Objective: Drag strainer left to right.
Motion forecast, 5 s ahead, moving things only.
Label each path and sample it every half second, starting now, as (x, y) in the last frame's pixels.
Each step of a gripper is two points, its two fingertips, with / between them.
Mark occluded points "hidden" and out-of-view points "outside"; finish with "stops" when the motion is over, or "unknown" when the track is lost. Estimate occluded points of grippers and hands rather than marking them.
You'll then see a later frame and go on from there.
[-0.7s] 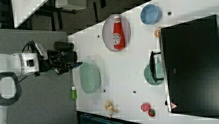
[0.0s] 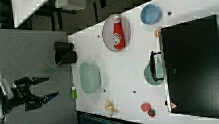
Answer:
green oval strainer: (90, 78) (90, 78) (90, 78) (90, 78) (91, 77) (92, 77) (93, 76) (96, 75) (103, 74) (111, 75) (118, 75)
black robot gripper: (59, 92)/(50, 79) (66, 92)/(59, 79) (72, 91)/(69, 78) (79, 89)/(77, 77) (86, 87)/(84, 74) (93, 85)/(90, 71) (96, 83)/(94, 69) (101, 82)/(99, 68) (109, 82)/(108, 67) (117, 83)/(116, 68) (124, 82)/(123, 66)

